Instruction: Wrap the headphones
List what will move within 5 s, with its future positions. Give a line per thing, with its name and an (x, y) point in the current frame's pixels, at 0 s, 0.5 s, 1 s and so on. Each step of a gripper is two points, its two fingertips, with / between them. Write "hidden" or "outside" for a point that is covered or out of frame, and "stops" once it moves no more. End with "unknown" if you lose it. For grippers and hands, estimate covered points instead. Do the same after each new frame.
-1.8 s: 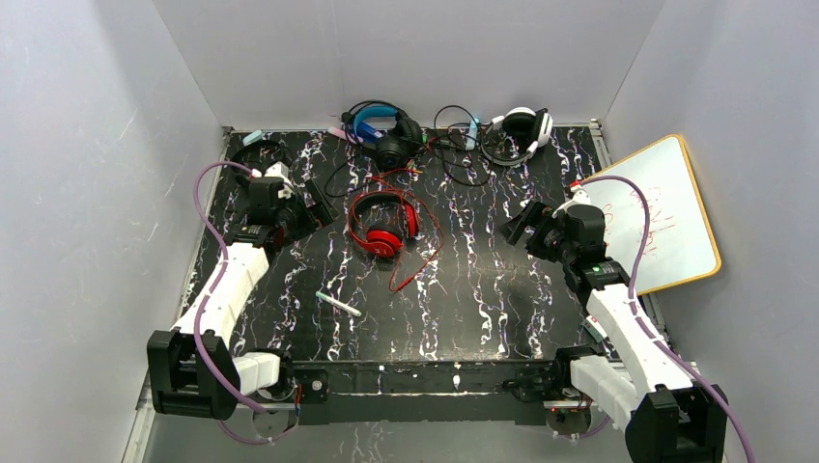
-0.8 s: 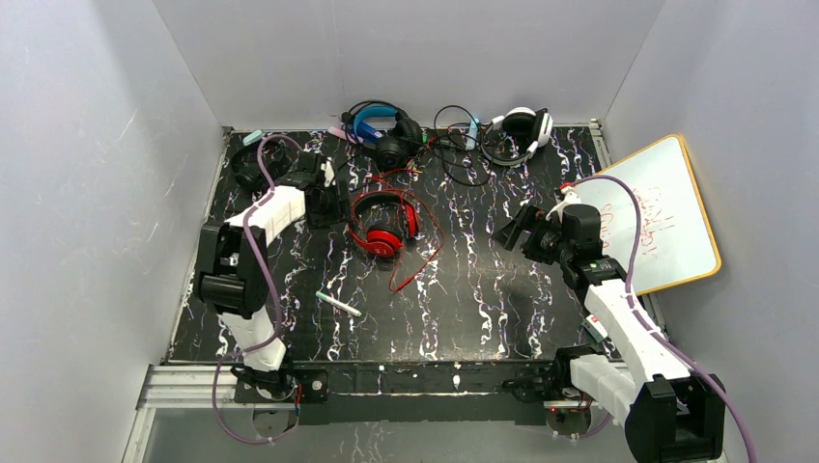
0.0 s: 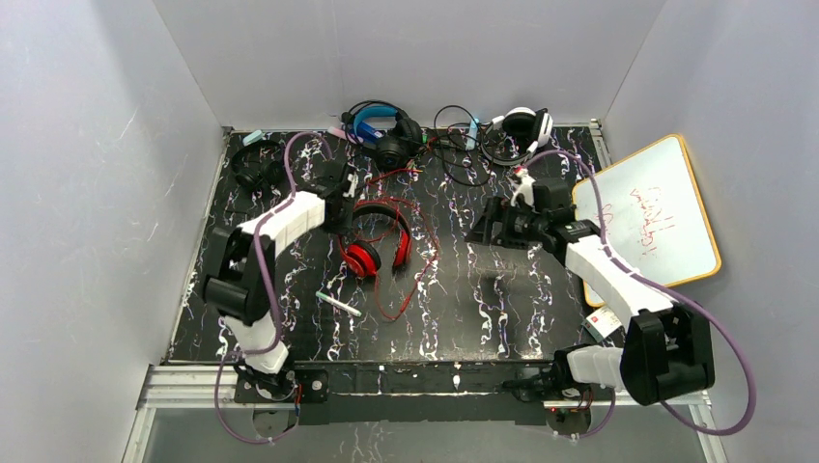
red headphones with cable: (376, 240) (383, 236) (390, 240) (391, 242) (388, 248) (384, 250) (380, 253) (377, 260) stops
robot's left gripper: (343, 232)/(344, 232) (351, 214)/(352, 214) (361, 219)/(362, 219) (363, 219)/(364, 219) (358, 226)/(359, 226) (338, 221)/(339, 221) (340, 247)/(341, 246) (334, 266)/(358, 249) (322, 236)/(353, 231) (327, 238)/(357, 237) (328, 240)/(356, 241)
robot's right gripper: (466, 238)/(492, 242) (434, 219)/(454, 216) (425, 201)/(443, 207) (424, 209)/(425, 210) (469, 170)/(469, 170) (563, 181)/(564, 182) (499, 192)/(529, 206) (449, 228)/(480, 230) (415, 255)/(440, 254) (401, 273)/(416, 275) (407, 283)/(410, 283)

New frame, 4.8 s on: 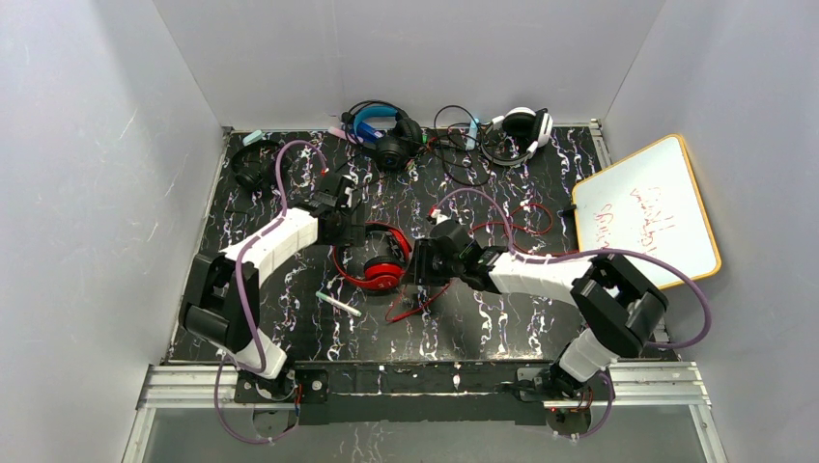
red headphones with cable: (375, 260) (375, 260) (377, 261) (380, 261) (380, 261) (381, 261) (383, 254) (373, 228) (366, 213) (373, 214) (384, 211)
robot's left gripper: (327, 242)/(357, 242) (329, 243)/(355, 245) (331, 248)/(352, 250) (338, 252)/(353, 253) (342, 243)/(357, 245) (345, 246)/(353, 247) (348, 246)/(348, 246) (331, 221)/(331, 221) (319, 217)/(319, 217) (332, 228)/(333, 227) (352, 227)/(353, 227)
robot's right gripper: (403, 280)/(414, 281) (409, 283)/(409, 283) (412, 285)/(412, 285) (413, 289)/(413, 289) (412, 288)/(412, 288) (413, 289)/(413, 289) (417, 286)/(421, 286) (406, 264)/(433, 257) (410, 263)/(436, 254) (397, 256)/(419, 249) (393, 243)/(413, 246)

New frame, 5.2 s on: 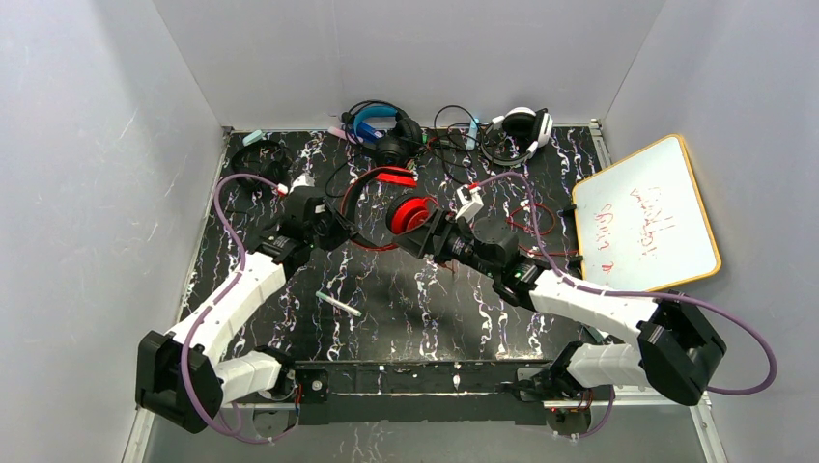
red headphones with cable: (390, 208) (393, 206) (393, 205) (395, 222) (398, 234) (398, 239) (396, 240) (395, 240) (398, 229) (395, 210) (404, 195)
robot's left gripper: (357, 228)/(358, 227) (363, 228)/(363, 227) (360, 229)/(364, 225) (356, 236)/(367, 224) (356, 265)/(371, 247) (366, 282)/(380, 261) (376, 283)/(386, 267) (381, 283)/(383, 279) (361, 255)/(362, 254) (350, 231)/(351, 230) (362, 214)/(364, 213)
robot's right gripper: (395, 237)/(411, 240) (394, 228)/(405, 231) (395, 227)/(404, 230) (399, 236)/(409, 239) (401, 242)/(410, 244) (402, 250)/(411, 252) (400, 250)/(409, 252) (400, 254)/(409, 255) (405, 259)/(427, 256) (420, 276)/(443, 265) (431, 271)/(457, 255)

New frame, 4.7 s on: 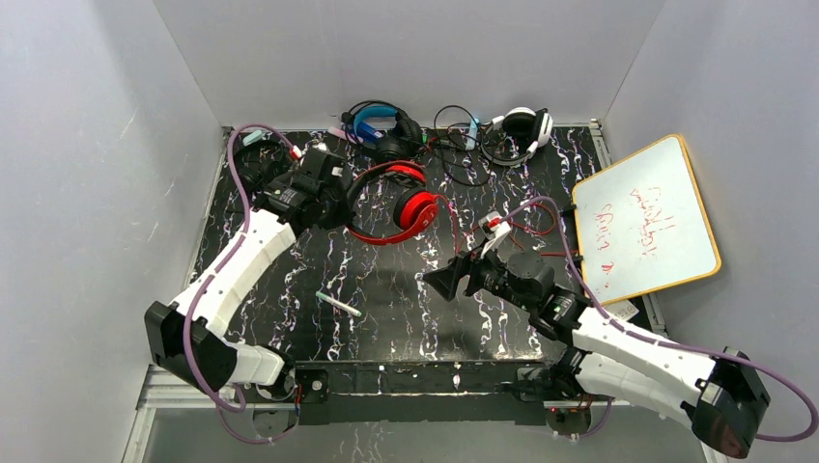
red headphones with cable: (394, 202) (410, 190) (421, 179) (418, 176) (403, 174) (388, 173) (388, 176) (398, 179) (410, 179) (433, 166) (426, 227)
robot's left gripper: (351, 218)/(353, 217) (370, 208)/(371, 208) (388, 200)/(389, 199) (387, 198)/(388, 197) (352, 188)/(353, 188) (342, 192)/(343, 191) (340, 194)/(342, 194) (354, 197)/(355, 197) (373, 205)/(374, 204) (414, 178)/(414, 177) (413, 216)/(414, 216)
robot's right gripper: (424, 274)/(448, 262) (435, 271)/(461, 255) (440, 273)/(465, 251) (441, 265)/(465, 243) (450, 271)/(479, 251) (433, 298)/(451, 269) (440, 280)/(465, 254) (439, 267)/(462, 247) (432, 253)/(432, 253) (431, 250)/(431, 250) (435, 226)/(435, 226)

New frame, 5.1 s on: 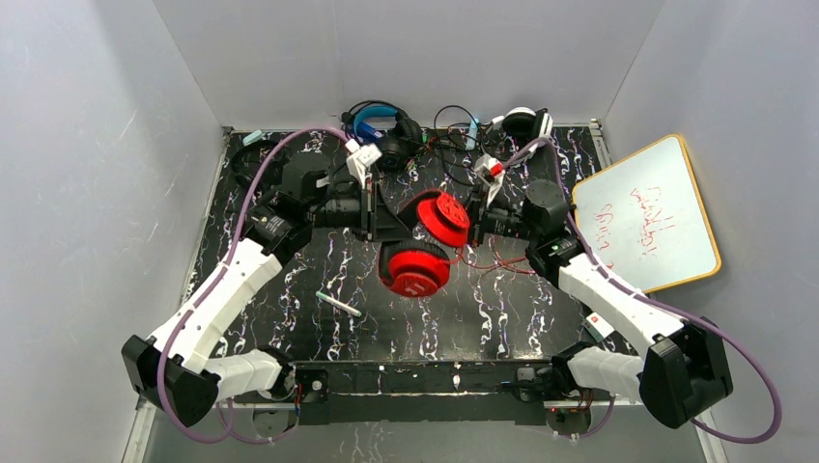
red headphones with cable: (424, 244) (427, 285) (407, 273) (412, 250) (424, 220) (415, 198) (405, 180) (395, 163) (389, 138) (394, 134) (408, 162)
robot's left gripper: (412, 234)/(413, 234) (398, 259)/(400, 260) (370, 236)/(371, 237) (373, 229)/(374, 229) (379, 223)/(380, 222) (369, 213)/(370, 212) (363, 190)/(365, 189) (349, 173)/(350, 172) (345, 165)/(346, 164) (352, 138)/(353, 137) (380, 173)/(381, 173)
robot's right gripper: (432, 225)/(432, 225) (432, 228)/(432, 228) (436, 235)/(436, 235) (429, 254)/(429, 254) (427, 258)/(428, 258) (420, 278)/(420, 278) (418, 296)/(418, 296) (420, 302)/(420, 302) (422, 305)/(422, 305) (426, 305)/(426, 305) (442, 261)/(442, 261)

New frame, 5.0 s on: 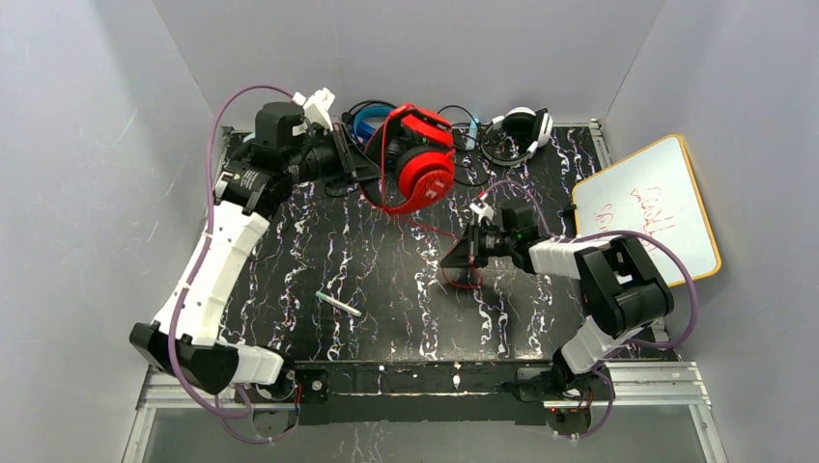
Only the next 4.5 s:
red headphones with cable: (408, 159) (407, 225) (419, 259) (427, 273) (419, 263) (413, 229) (396, 185) (407, 167) (422, 153) (425, 162)
robot's left gripper: (380, 171)/(381, 170) (380, 222)/(381, 222) (388, 252)/(389, 252) (391, 263)/(393, 264) (374, 250)/(375, 250) (366, 222)/(368, 222) (353, 199)/(354, 198) (370, 188)/(371, 187) (381, 165)/(382, 164) (387, 173)/(389, 173)
robot's right gripper: (441, 263)/(441, 263) (444, 219)/(444, 219) (450, 182)/(450, 182) (447, 155)/(447, 155) (442, 176)/(442, 176) (433, 194)/(433, 194) (431, 222)/(431, 222) (420, 271)/(420, 271) (425, 291)/(425, 291) (437, 263)/(437, 263)

